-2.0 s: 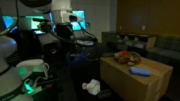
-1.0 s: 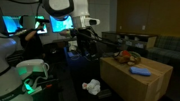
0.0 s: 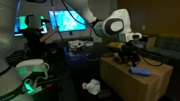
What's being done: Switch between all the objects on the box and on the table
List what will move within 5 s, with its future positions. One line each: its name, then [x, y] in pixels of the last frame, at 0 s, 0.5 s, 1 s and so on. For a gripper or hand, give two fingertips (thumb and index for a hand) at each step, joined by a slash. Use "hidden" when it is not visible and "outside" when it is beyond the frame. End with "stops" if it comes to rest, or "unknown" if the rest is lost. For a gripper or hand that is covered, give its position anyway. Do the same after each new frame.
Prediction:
blue sponge: [140, 71] [140, 71] [147, 70] [148, 68] [147, 67] [148, 65] [156, 68] [152, 83] [147, 97] hidden hidden
human hand: [56, 28]/[58, 27] [58, 30]/[60, 30] [58, 33]/[60, 32] [54, 35]/[56, 34] outside outside outside outside outside outside outside
gripper: [135, 67]/[124, 63] [148, 73]/[137, 68] [158, 77]/[146, 71] [156, 77]/[148, 71] [151, 71]/[149, 70] [152, 69]/[150, 68] [162, 73]/[159, 72] [159, 89]/[156, 87] outside outside outside

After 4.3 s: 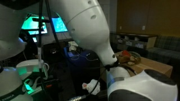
human hand: outside outside outside outside outside [27, 43]/[29, 43] [28, 45]/[30, 45] [29, 44]/[32, 44] [31, 38]/[33, 37] [33, 31]/[35, 31] [37, 28]/[40, 28]
gripper: outside outside outside outside outside outside outside outside outside outside [133, 95]/[130, 93]

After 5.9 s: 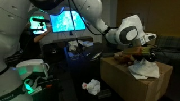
human hand: [49, 28]/[51, 27] [43, 25]/[45, 25] [34, 23]/[36, 23] [31, 29]/[33, 29] [34, 38]/[36, 38] [39, 44]/[42, 45] [38, 45]/[41, 45] [36, 46]/[39, 47] [33, 46]/[36, 47] [29, 45]/[31, 45] [28, 45]/[30, 45]
gripper: [149, 66]/[146, 66] [151, 68]/[143, 67] [157, 63]/[141, 61] [158, 73]/[138, 69] outside/[128, 93] outside outside outside outside outside outside

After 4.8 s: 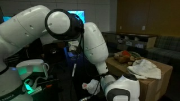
human hand: [27, 45]/[29, 45] [29, 44]/[31, 45] [31, 44]/[34, 44] [33, 43]/[36, 44] [35, 46]/[37, 47] [35, 47]/[38, 47] [35, 47]/[37, 47] [32, 42]/[35, 43] [29, 36]/[31, 36] [34, 31]/[37, 31] [43, 28]/[45, 28]
gripper: outside outside outside outside/[107, 99] outside outside outside outside outside outside [136, 86]/[134, 86]

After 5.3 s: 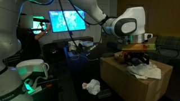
clear plastic container: [137, 62] [139, 60] [142, 59] [144, 59] [148, 60] stops
human hand: [49, 26]/[51, 26] [52, 29]/[54, 29] [55, 32]/[57, 32] [53, 32]/[55, 31] outside outside [39, 25]/[41, 24] [41, 26]/[44, 26] [44, 28]/[47, 28] [46, 29]/[49, 29] [48, 31]/[50, 31]
gripper: [137, 68]/[136, 68] [140, 59]/[138, 60] [144, 62]/[143, 62] [147, 62]/[144, 63] [154, 57]/[142, 58] [160, 54]/[145, 55] [158, 61]/[141, 61] [146, 63]/[132, 61] [138, 59]/[126, 57] [134, 60]/[124, 57] [133, 62]/[124, 59]

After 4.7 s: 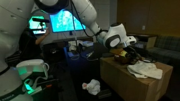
brown plush toy: [127, 60] [127, 60] [127, 60] [124, 61] [121, 63] [114, 80] [107, 95] [103, 99] [103, 100] hidden hidden
human hand: [47, 30]/[49, 30] [48, 31]/[50, 31] [46, 29]/[48, 29] [39, 28]/[41, 28] [32, 27]/[35, 27] [33, 34]/[35, 34] [34, 40]/[36, 40] [33, 39]/[36, 39] [33, 37]/[35, 37] [33, 38]/[36, 38] [34, 39]/[36, 39]
gripper: [133, 61]/[124, 58] [132, 63]/[123, 60] [129, 64]/[124, 62] [124, 60]/[122, 60] [120, 63]/[118, 63] [113, 81]/[111, 80] [109, 99]/[107, 98] outside outside/[105, 100] [111, 97]/[101, 92] [101, 89]/[94, 84]

